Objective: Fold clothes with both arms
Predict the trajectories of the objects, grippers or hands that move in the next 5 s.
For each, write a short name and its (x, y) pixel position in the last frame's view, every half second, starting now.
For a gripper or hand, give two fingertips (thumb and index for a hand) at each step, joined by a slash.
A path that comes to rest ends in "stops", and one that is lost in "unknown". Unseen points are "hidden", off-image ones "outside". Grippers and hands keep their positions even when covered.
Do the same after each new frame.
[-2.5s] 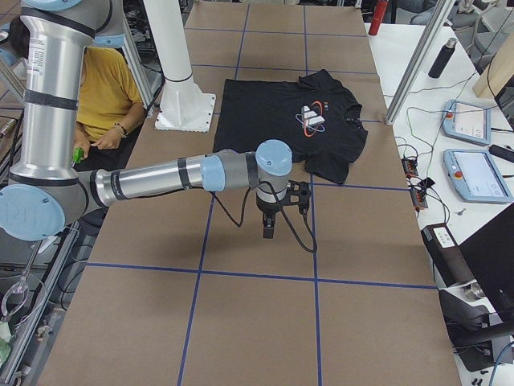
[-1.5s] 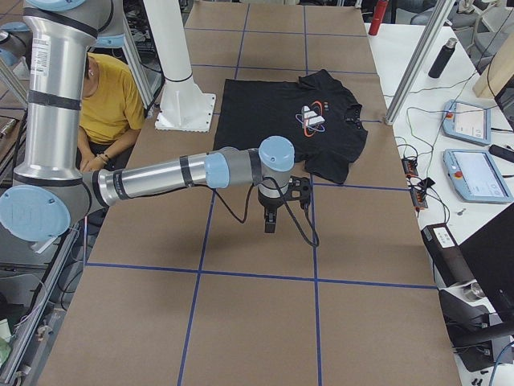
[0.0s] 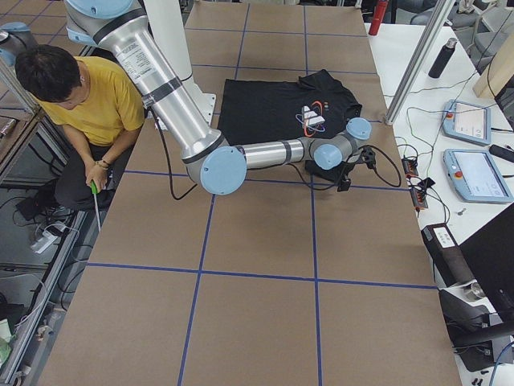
green-handled reacher stick: (96, 206) (97, 203) (98, 201) (98, 199) (99, 198) (98, 196) (98, 195) (97, 194) (99, 191) (102, 189) (106, 186)
hand on the left: (93, 179)/(90, 184) (92, 176)/(89, 182) (92, 174)/(88, 179) (92, 173)/(88, 179) (92, 173)/(88, 179) (91, 172)/(88, 178) (91, 171)/(88, 177) (90, 169)/(88, 176) (93, 169)/(91, 176) (99, 170)/(96, 176) (105, 170)/(101, 177)
hand on the right: (89, 182)/(96, 191) (89, 179)/(97, 190) (88, 176)/(97, 188) (88, 175)/(98, 188) (88, 175)/(99, 187) (89, 175)/(99, 188) (90, 175)/(100, 188) (92, 175)/(101, 189) (95, 172)/(103, 186) (99, 169)/(105, 182) (103, 165)/(108, 177)
robot's left gripper: outside outside outside outside outside outside outside outside (312, 1)/(306, 6) (315, 32)/(310, 36) (323, 50)/(318, 55)
robot's right gripper: (334, 173)/(339, 190) (341, 173)/(346, 190) (341, 177)/(345, 191) (342, 183)/(342, 183) (343, 179)/(343, 179) (344, 168)/(344, 168) (329, 135)/(329, 135) (322, 130)/(322, 130) (324, 128)/(323, 129) (319, 112)/(317, 126) (303, 113)/(301, 130)

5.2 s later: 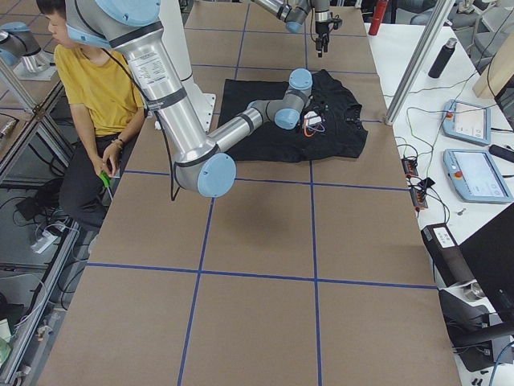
robot's left gripper: (325, 56)/(320, 60) (326, 62)/(322, 66) (326, 67)/(322, 70) (324, 70)/(321, 72) (323, 71)/(322, 73) (323, 69)/(323, 69) (321, 76)/(321, 76) (330, 87)/(330, 87) (330, 88)/(330, 90) (323, 80)/(323, 82) (316, 77)/(316, 79)
robot's right gripper: (300, 114)/(298, 132) (299, 114)/(297, 132) (299, 114)/(297, 132) (298, 115)/(297, 132) (298, 115)/(296, 132) (298, 113)/(296, 131) (297, 113)/(296, 131) (297, 114)/(295, 132) (297, 115)/(295, 133) (279, 126)/(273, 143) (244, 144)/(235, 160)

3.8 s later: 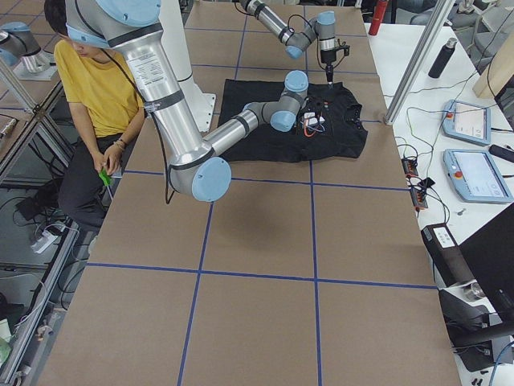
hand on the right: (104, 164)/(108, 175) (104, 164)/(108, 175) (104, 164)/(108, 174) (104, 160)/(107, 169) (104, 158)/(106, 166) stops
robot's left gripper: (330, 89)/(330, 90) (327, 82)/(327, 85) (317, 77)/(317, 79) (315, 77)/(315, 79) (314, 77)/(314, 79) (314, 77)/(314, 79) (314, 77)/(314, 79) (313, 78)/(314, 80) (313, 79)/(314, 81) (310, 76)/(311, 78) (283, 77)/(287, 78)
robot's right gripper: (297, 115)/(295, 132) (289, 121)/(284, 138) (254, 141)/(245, 156) (231, 144)/(221, 159) (225, 150)/(214, 165) (222, 150)/(212, 164) (221, 152)/(212, 165) (220, 154)/(212, 164) (215, 159)/(215, 160) (214, 157)/(214, 158) (212, 154)/(212, 155)

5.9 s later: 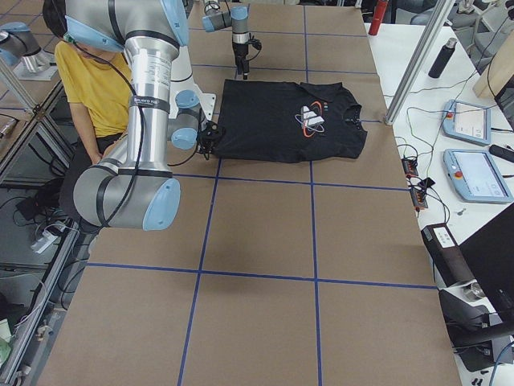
black t-shirt: (290, 121) (290, 121) (290, 121) (290, 121) (290, 121) (289, 121) (289, 120) (288, 118) (288, 117) (303, 120) (310, 120)
hand on the right: (104, 153)/(105, 161) (105, 152)/(106, 161) (106, 152)/(107, 160) (106, 152)/(108, 160) (106, 152)/(107, 160) (105, 153)/(107, 160) (105, 153)/(107, 160) outside outside (105, 163)/(108, 175) (105, 163)/(108, 175)
robot's left gripper: (241, 76)/(245, 81) (230, 77)/(235, 83) (225, 79)/(229, 84) (223, 80)/(227, 85) (223, 80)/(226, 84) (224, 76)/(224, 76) (223, 74)/(223, 74) (226, 62)/(226, 62) (248, 52)/(248, 52) (281, 57)/(281, 57) (309, 59)/(309, 59)
robot's right gripper: (212, 153)/(212, 153) (213, 153)/(212, 153) (213, 152)/(212, 153) (213, 152)/(212, 153) (213, 152)/(212, 153) (213, 151)/(213, 152) (213, 148)/(212, 148) (210, 137)/(210, 138) (223, 129)/(222, 129) (261, 123)/(261, 123) (299, 134)/(299, 134)

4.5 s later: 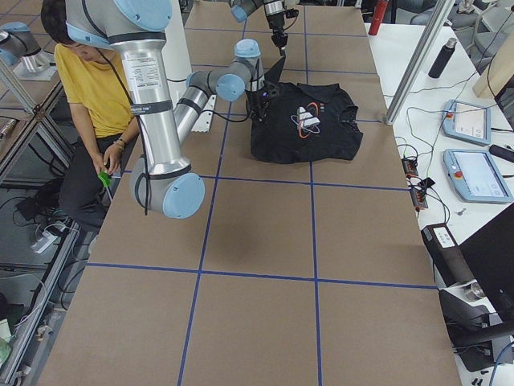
black t-shirt: (304, 120) (311, 120) (316, 120) (317, 120) (317, 120) (318, 121) (318, 121) (318, 121) (318, 121) (318, 121) (302, 125)
robot's left gripper: (284, 57)/(284, 57) (310, 59)/(310, 59) (322, 61)/(322, 61) (332, 68)/(332, 68) (336, 71)/(336, 71) (335, 72)/(338, 72) (332, 69)/(340, 71) (333, 68)/(340, 70) stops
robot's right gripper: (264, 123)/(264, 124) (301, 135)/(301, 135) (319, 141)/(319, 141) (329, 152)/(329, 152) (333, 156)/(332, 156) (335, 152)/(333, 155) (324, 136)/(315, 147) (294, 135)/(284, 149) (286, 145)/(278, 157) (284, 150)/(280, 157) (273, 153)/(273, 153)

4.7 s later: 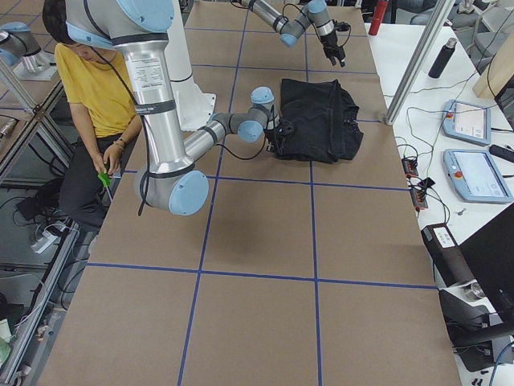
black t-shirt: (318, 121) (294, 127) (269, 133) (257, 136) stops
robot's left gripper: (334, 66)/(342, 67) (334, 66)/(342, 67) (329, 65)/(336, 65) (307, 67)/(313, 68) (277, 81)/(281, 83) (272, 85)/(275, 87) (271, 88)/(275, 89) (272, 89)/(275, 91) stops
robot's right gripper: (282, 152)/(280, 155) (262, 151)/(262, 151) (208, 133)/(208, 134) (193, 129)/(193, 129) stops

